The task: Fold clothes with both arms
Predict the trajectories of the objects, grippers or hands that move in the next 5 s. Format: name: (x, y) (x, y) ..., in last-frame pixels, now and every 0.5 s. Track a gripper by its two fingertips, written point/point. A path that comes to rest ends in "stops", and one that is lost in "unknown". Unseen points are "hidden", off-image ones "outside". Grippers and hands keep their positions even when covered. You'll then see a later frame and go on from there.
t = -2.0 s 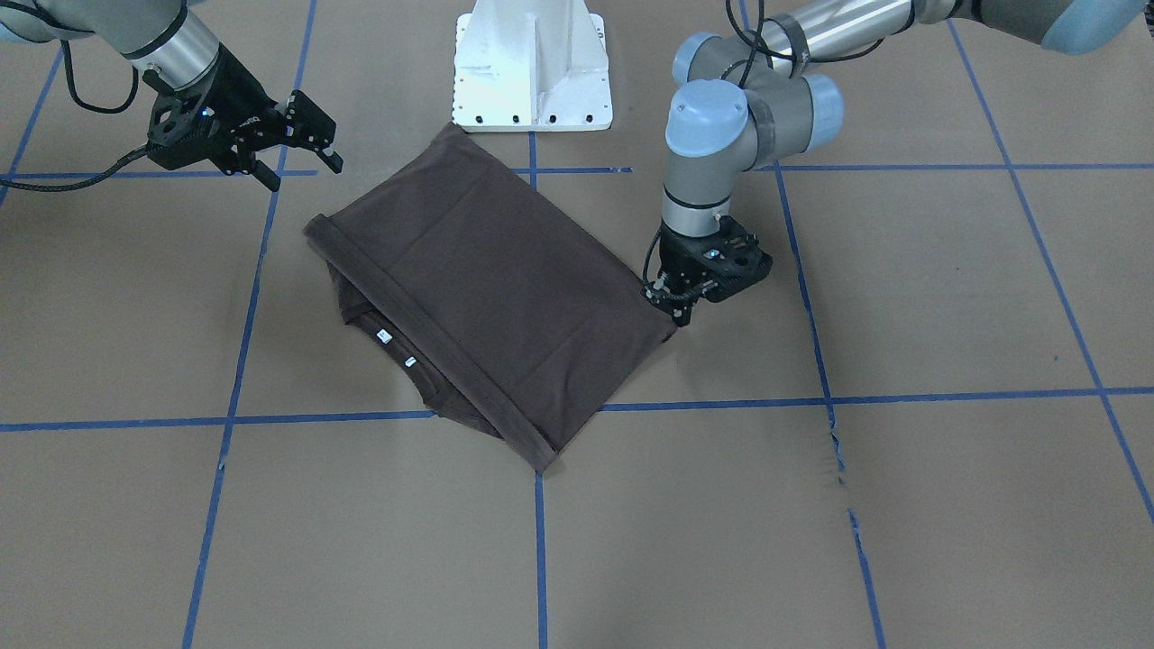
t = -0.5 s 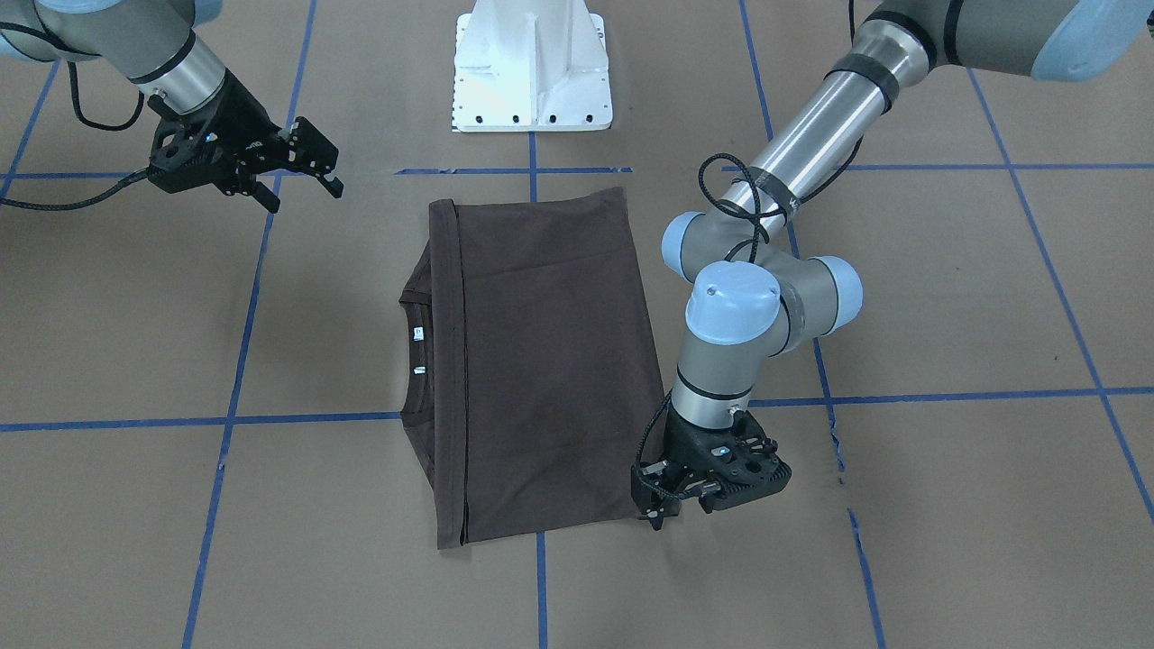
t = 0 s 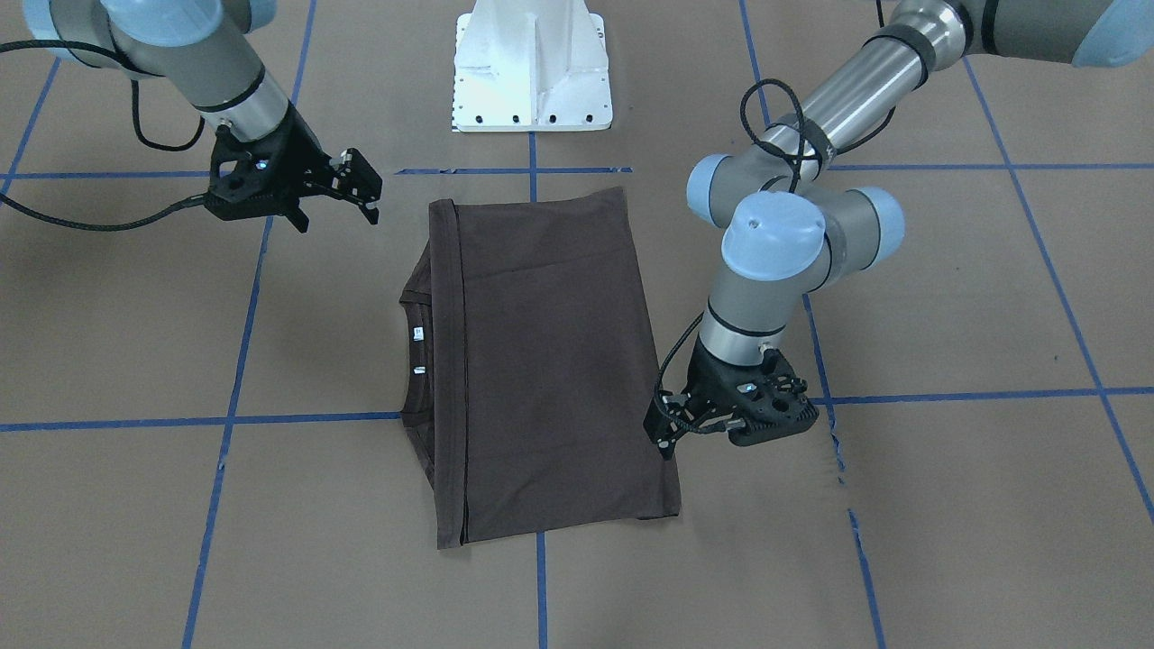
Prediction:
robot's left gripper: (730, 435)/(666, 450) (732, 322)/(667, 331) (727, 297)/(662, 303) stops
robot's right gripper: (376, 221)/(311, 228) (438, 225)/(373, 227) (459, 216)/(398, 218) (472, 219)/(413, 222) (466, 219)/(408, 221) (455, 221)/(397, 221) (444, 226)/(386, 225) (415, 232)/(355, 230) (395, 218)/(332, 219) (457, 239)/(395, 247) (467, 254)/(407, 263)

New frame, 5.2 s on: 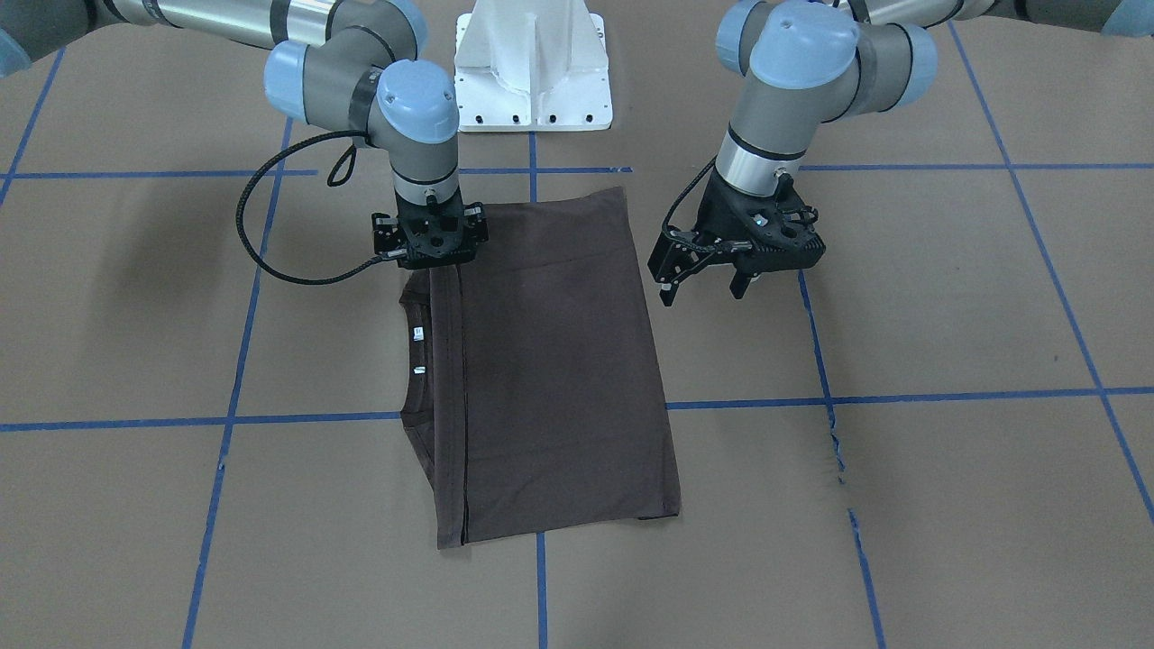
robot's right gripper: (463, 255)/(404, 263) (454, 250)/(395, 256) (441, 253)/(381, 257) (401, 256)/(339, 258) (399, 250)/(334, 254) (458, 250)/(396, 264) (468, 252)/(419, 266) (459, 255)/(440, 261) (449, 259)/(446, 260) (420, 263)/(420, 263) (372, 255)/(371, 255)

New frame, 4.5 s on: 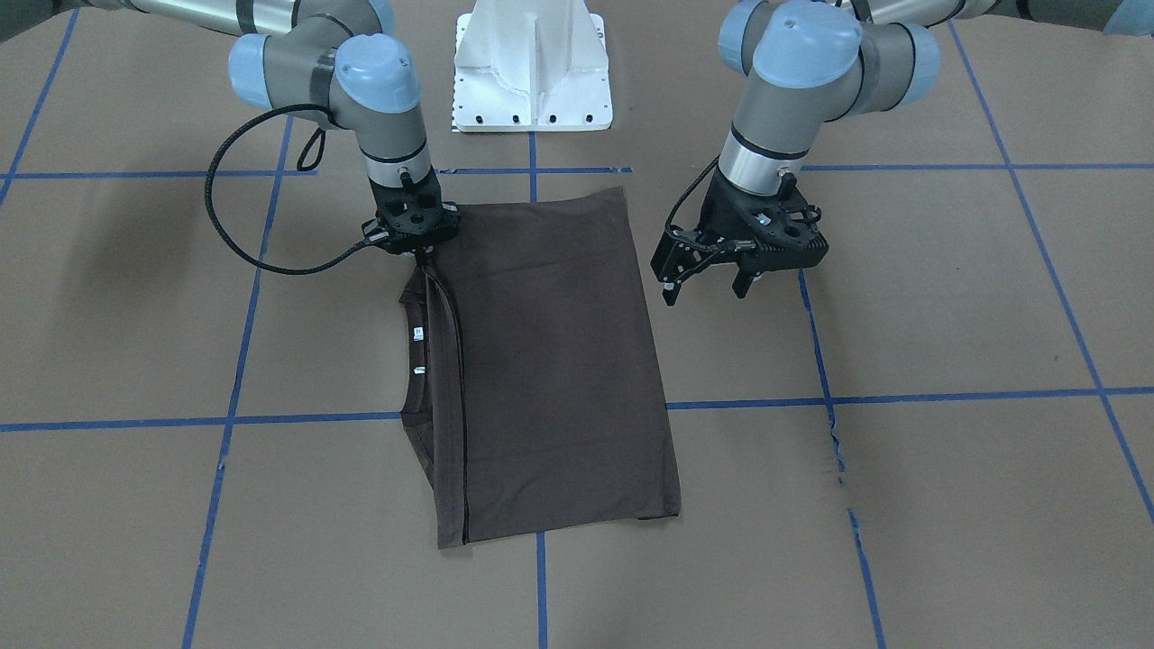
dark brown T-shirt: (537, 364) (521, 360) (504, 356) stops
robot's left gripper: (734, 295)/(670, 301) (736, 295)/(672, 302) (733, 292)/(669, 298) (661, 230)/(608, 244) (608, 174)/(564, 191) (599, 162)/(560, 180) (600, 175)/(565, 193) (594, 176)/(561, 192) (584, 182)/(567, 190) (577, 186)/(576, 186) (582, 176)/(581, 176)
robot's right gripper: (424, 263)/(423, 263) (373, 256)/(372, 256) (391, 263)/(354, 267) (411, 263)/(345, 274) (414, 260)/(347, 272) (414, 261)/(347, 273) (410, 262)/(343, 274) (408, 262)/(340, 275) (405, 264)/(338, 276) (405, 264)/(338, 275) (423, 250)/(361, 248)

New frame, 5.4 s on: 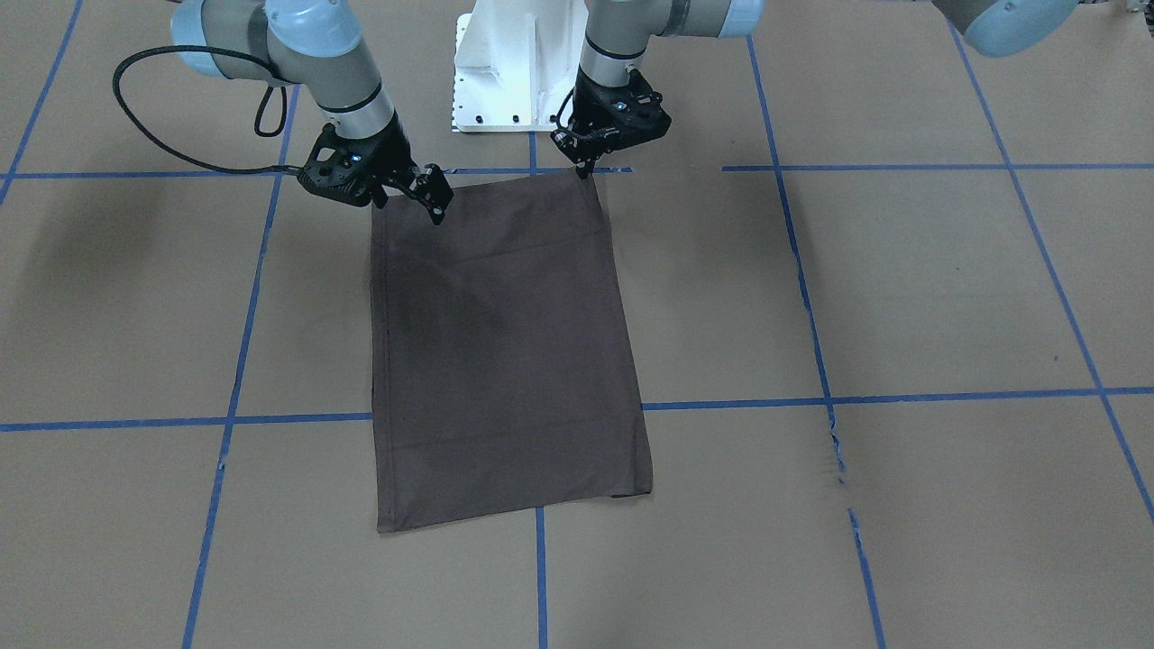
dark brown T-shirt: (501, 355) (501, 355) (500, 353) (499, 352) (498, 350) (498, 350) (508, 327) (521, 299) (528, 294) (529, 319) (531, 337)
robot's left gripper: (584, 176)/(582, 176) (585, 178)/(584, 178) (584, 177)/(583, 178) (585, 178)/(584, 178) (585, 178)/(584, 179) (585, 178)/(584, 179) (596, 163)/(595, 163) (596, 107)/(595, 107) (601, 122)/(600, 122) (628, 228)/(627, 229) (688, 403)/(668, 410)
robot's right gripper: (438, 221)/(386, 207) (433, 216)/(386, 196) (424, 217)/(378, 196) (418, 216)/(386, 200) (419, 210)/(401, 202) (427, 208)/(425, 207) (437, 193)/(434, 192) (447, 152)/(444, 151) (446, 178)/(443, 177) (439, 286)/(436, 284) (441, 431)/(423, 422)

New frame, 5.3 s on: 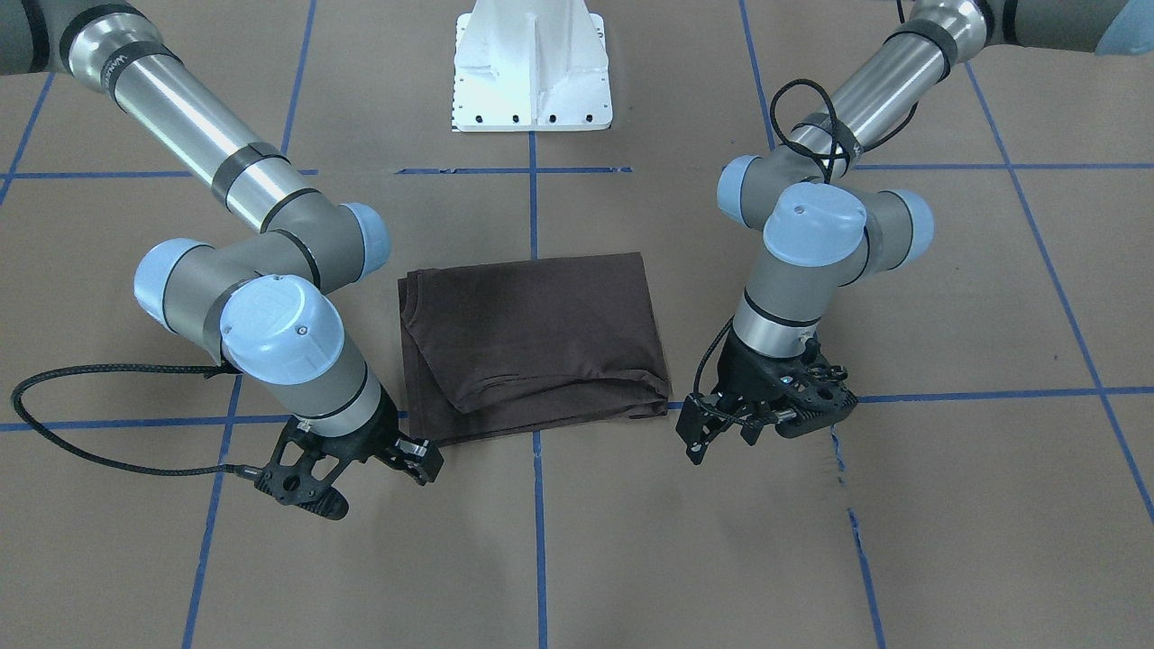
robot's left gripper: (741, 442)/(695, 457) (866, 428)/(803, 436) outside/(1093, 354) outside outside outside outside stops
robot's right gripper: (422, 475)/(374, 458) (269, 510)/(191, 498) outside outside outside outside outside outside stops

